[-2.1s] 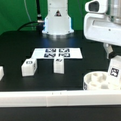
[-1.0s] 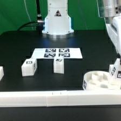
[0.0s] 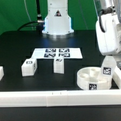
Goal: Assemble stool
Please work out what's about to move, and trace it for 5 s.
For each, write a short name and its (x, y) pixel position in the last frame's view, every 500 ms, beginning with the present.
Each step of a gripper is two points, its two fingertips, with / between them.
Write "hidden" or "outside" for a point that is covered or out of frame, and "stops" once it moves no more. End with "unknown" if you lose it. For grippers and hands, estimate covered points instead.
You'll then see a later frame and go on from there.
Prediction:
gripper: outside (120, 45)/(120, 48) (119, 44)/(120, 47) (97, 42)/(101, 43) (86, 43)/(93, 44) (76, 46)/(91, 46) (73, 49)/(97, 49) (71, 51)/(96, 50) (49, 61)/(72, 60) (49, 65)/(71, 65) (45, 68)/(66, 69)

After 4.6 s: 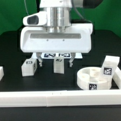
white tagged stool leg: (59, 65) (59, 65) (59, 65) (59, 65) (59, 65) (59, 65) (59, 65) (60, 60) (64, 52) (68, 49) (72, 48)
gripper: (46, 66)/(68, 66) (47, 69)/(67, 68) (49, 62)/(69, 62) (49, 61)/(69, 61) (48, 61)/(67, 62) (48, 66)/(67, 67) (48, 66)/(67, 68) (54, 66)/(64, 67) (61, 50)/(71, 50) (61, 54)/(71, 54) (66, 48)/(78, 47)

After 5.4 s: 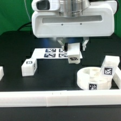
white tagged stool leg: (74, 53) (79, 59) (81, 57) (84, 57) (86, 57) (88, 57) (89, 59) (89, 58) (89, 59) (88, 61) (87, 63)
gripper: (68, 50)/(80, 49) (73, 51)/(86, 50) (76, 47)/(89, 47) (80, 47)/(93, 47) (85, 45)/(98, 45) (84, 47)/(95, 47) (86, 48)/(98, 49) (86, 48)/(97, 48) (84, 48)/(95, 49) (85, 51)/(96, 51) (83, 55)/(94, 55)

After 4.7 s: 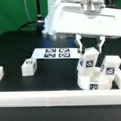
white tagged stool leg: (88, 62) (87, 63) (86, 64) (86, 65) stops
gripper: (84, 52)/(95, 53) (82, 55)/(93, 56) (77, 55)/(97, 56) (73, 47)/(96, 48) (72, 48)/(95, 49) (70, 45)/(93, 43) (71, 46)/(93, 44) (79, 51)/(92, 47) (84, 53)/(87, 48) (88, 58)/(84, 53) (88, 62)/(84, 55)

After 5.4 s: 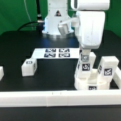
round white stool seat: (92, 81) (92, 81) (92, 80) (99, 80) (99, 78) stops
white tagged stool leg: (107, 70) (107, 70) (108, 69) (114, 69) (114, 66) (108, 64) (102, 63) (97, 61) (96, 61) (95, 61) (95, 61)
white tagged stool leg: (85, 66) (85, 66) (86, 66) (92, 66) (95, 66) (100, 66) (105, 66) (110, 66) (110, 66) stops
gripper: (85, 60)/(83, 57) (84, 60)/(84, 57) (82, 60)/(88, 57) (86, 59)/(97, 57) (89, 59)/(102, 58) (90, 59)/(104, 58) (101, 58)/(112, 58) (109, 57)/(116, 59) (110, 48)/outside (107, 49)/outside (105, 50)/outside

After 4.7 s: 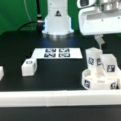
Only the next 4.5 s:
round white stool seat: (99, 79) (99, 79) (99, 79) (99, 79) (99, 79) (99, 79) (100, 79) (100, 80) (101, 82) (102, 83)
white tagged stool leg: (95, 61) (95, 61) (95, 61) (95, 61) (95, 61) (95, 61) (95, 62) (96, 62) (95, 64) (93, 65)
white tagged stool leg: (109, 67) (109, 67) (109, 67) (109, 67) (109, 67) (109, 67) (109, 67) (110, 69) (112, 70) (115, 69)
gripper: (106, 49)/outside (105, 50)/outside (107, 55)/outside (106, 56)/outside (112, 60)/(118, 53) (115, 63)/(111, 56) (112, 62)/(107, 57) (110, 62)/(108, 58) (109, 61)/(113, 58) (110, 59)/outside

